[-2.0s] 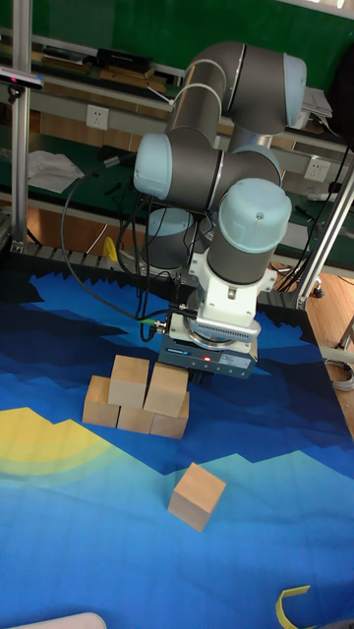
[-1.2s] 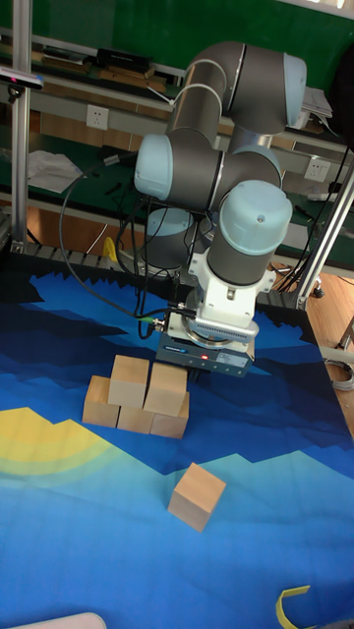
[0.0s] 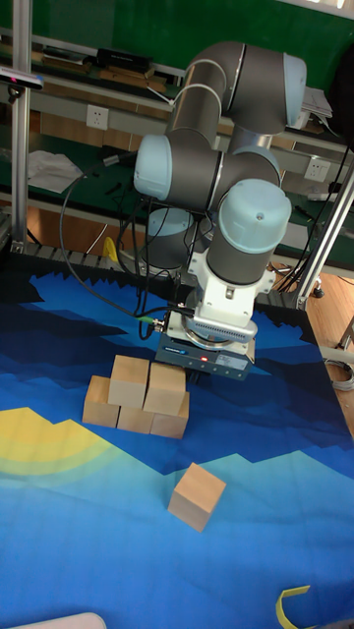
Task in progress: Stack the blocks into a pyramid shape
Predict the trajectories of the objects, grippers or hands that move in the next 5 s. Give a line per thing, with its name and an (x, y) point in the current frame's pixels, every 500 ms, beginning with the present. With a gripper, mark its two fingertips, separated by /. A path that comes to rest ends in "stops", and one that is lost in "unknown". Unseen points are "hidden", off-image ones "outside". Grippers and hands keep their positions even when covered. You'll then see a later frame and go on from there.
two-finger parallel gripper: (189, 383)/(195, 384) (188, 386)/(194, 387) (186, 390)/(193, 391) (186, 393)/(192, 394) (187, 393)/(193, 394) (189, 393)/(195, 394) (192, 395)/(199, 397) (189, 407)/(196, 408) (174, 407)/(180, 408) (158, 408)/(165, 409) (154, 406)/(162, 407)

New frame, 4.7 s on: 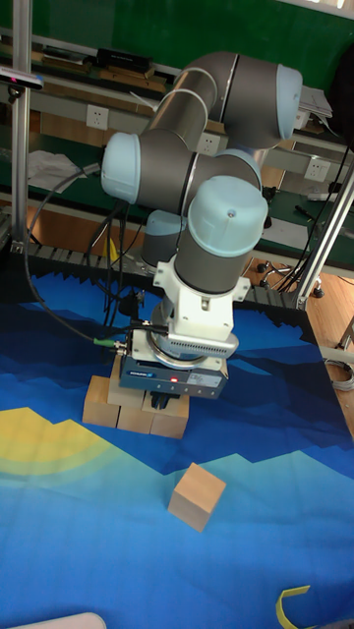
two-finger parallel gripper: (155, 408)/(162, 409) (154, 405)/(161, 406) (154, 403)/(161, 404) (155, 401)/(162, 402) (155, 400)/(163, 401) (156, 400)/(163, 401) (158, 400)/(165, 401) (159, 400)/(166, 401) (166, 401)/(173, 402) (167, 406)/(174, 407) (182, 412)/(189, 413)

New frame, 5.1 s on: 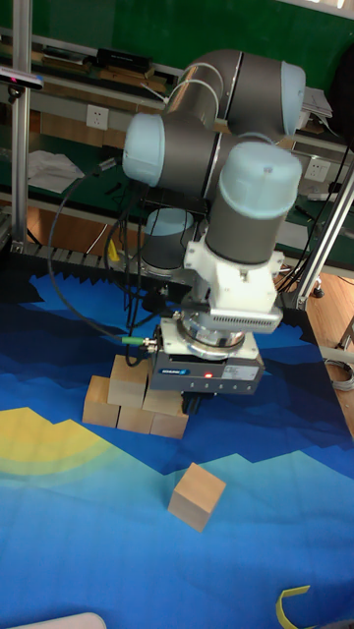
two-finger parallel gripper: (185, 413)/(192, 414) (198, 406)/(205, 407) (194, 398)/(201, 400) (186, 393)/(193, 395) (187, 390)/(194, 392) (200, 432)/(210, 434) (200, 464)/(234, 480) (192, 480)/(256, 512) (174, 477)/(237, 518) (162, 479)/(222, 522) (158, 488)/(213, 525)

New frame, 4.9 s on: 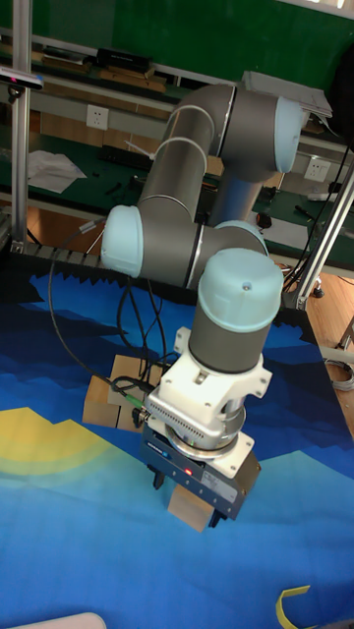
wooden block: (164, 389) (164, 389) (164, 389) (164, 389) (164, 389) (164, 389) (164, 389) (166, 387) (169, 386) stops
two-finger parallel gripper: (157, 489)/(212, 527) (163, 483)/(219, 520) (169, 478)/(224, 515) (165, 479)/(219, 516) (167, 479)/(220, 516) (169, 480)/(223, 516) (171, 481)/(225, 516) (172, 480)/(224, 516) (172, 478)/(223, 515) (172, 477)/(222, 515) (169, 475)/(220, 514)

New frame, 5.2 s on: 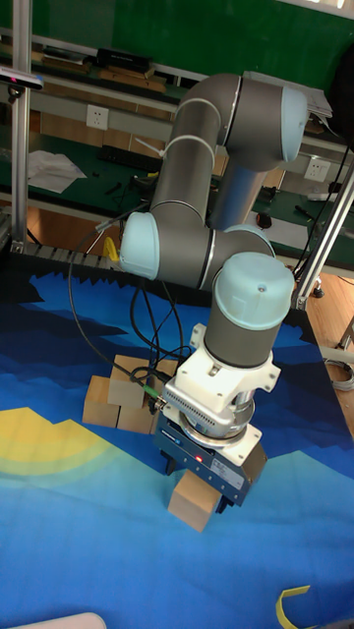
two-finger parallel gripper: (168, 475)/(218, 513) (158, 465)/(212, 501) (148, 454)/(206, 488) (141, 450)/(202, 480) (138, 453)/(201, 478) (141, 455)/(205, 479) (145, 458)/(208, 480) (148, 459)/(212, 480) (153, 457)/(217, 477) (158, 456)/(222, 474) (169, 411)/(230, 428)

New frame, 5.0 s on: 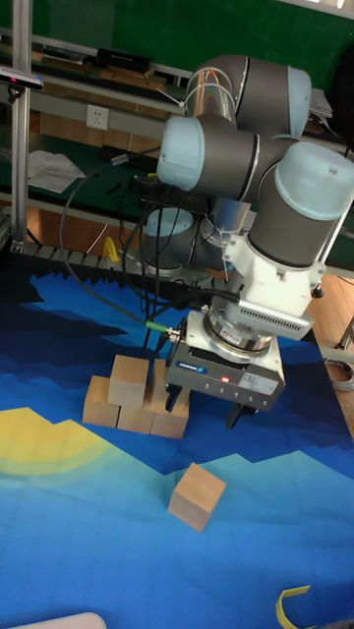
two-finger parallel gripper: (169, 411)/(230, 428) (167, 419)/(233, 436) (166, 426)/(236, 444) (176, 430)/(234, 444) (194, 431)/(227, 439) (211, 432)/(220, 433) (216, 419)/(223, 421) (220, 407)/(227, 408) (217, 396)/(224, 397) (203, 390)/(210, 390) (193, 383)/(200, 383)

